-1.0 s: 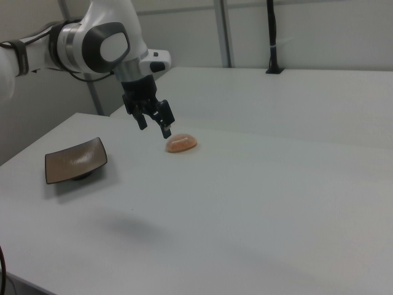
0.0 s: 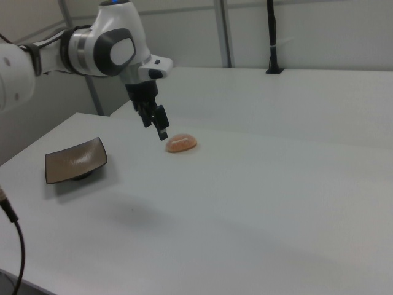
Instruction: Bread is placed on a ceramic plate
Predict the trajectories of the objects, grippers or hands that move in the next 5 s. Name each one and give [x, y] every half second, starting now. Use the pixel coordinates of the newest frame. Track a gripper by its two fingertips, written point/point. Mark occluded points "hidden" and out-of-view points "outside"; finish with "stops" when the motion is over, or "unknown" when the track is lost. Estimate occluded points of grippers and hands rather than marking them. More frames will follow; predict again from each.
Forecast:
small bread roll: [181, 143] [181, 143] [181, 143] [181, 143] [181, 143] [181, 143] [182, 143] [183, 141] [181, 131] [144, 124] [113, 129]
gripper: [165, 139]/[150, 127] [174, 126]/[167, 109] [180, 125]/[176, 106] [180, 137]/[175, 119] [183, 145]/[177, 127] [183, 149]/[177, 132] [182, 151]/[175, 133] [183, 149]/[180, 141] [182, 139]/[178, 131] [151, 122]/[147, 114] [104, 134]/[99, 128]

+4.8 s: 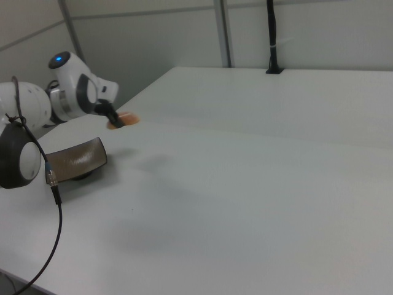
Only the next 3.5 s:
small bread roll: [123, 120] [100, 140] [77, 159] stops
gripper: [125, 125]/[121, 118] [81, 145]/[76, 139] [75, 157]/[66, 148] [77, 156]/[66, 144] [90, 144]/[77, 135] [102, 158]/[83, 156] [138, 142]/[117, 137] [155, 140]/[134, 134]

